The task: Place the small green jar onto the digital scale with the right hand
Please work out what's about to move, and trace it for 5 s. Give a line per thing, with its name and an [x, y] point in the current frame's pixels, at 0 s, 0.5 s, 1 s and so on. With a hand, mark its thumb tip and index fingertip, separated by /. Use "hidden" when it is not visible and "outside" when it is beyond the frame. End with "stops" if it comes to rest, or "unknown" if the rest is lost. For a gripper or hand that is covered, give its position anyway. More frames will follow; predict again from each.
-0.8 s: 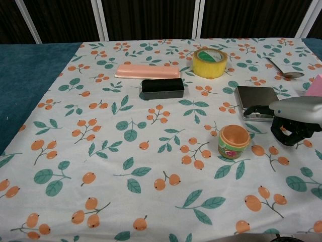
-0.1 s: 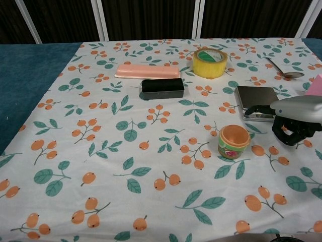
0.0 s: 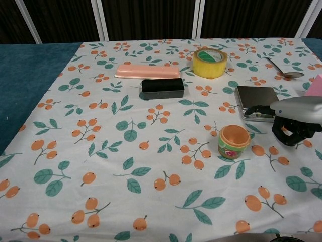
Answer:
small green jar with orange rim: [234, 142] [234, 142] [234, 142] [234, 142] [234, 142] [234, 142] [234, 142] [235, 143] [248, 121] [267, 93] [274, 92]
right robot hand: [275, 127]/[246, 114] [275, 128]/[246, 115] [274, 128]/[246, 116] [273, 127]/[245, 116] [271, 131]/[243, 96] [261, 141]/[228, 94] [249, 155]/[210, 107] [242, 156]/[212, 124] [253, 131]/[231, 110] [270, 102]/[253, 85] [277, 101]/[260, 78]

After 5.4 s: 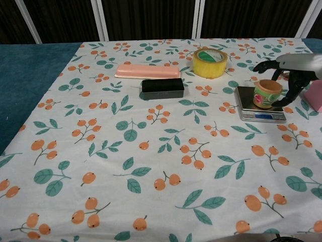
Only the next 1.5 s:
right robot hand: [272, 105]/[254, 71] [277, 91]/[259, 50] outside outside

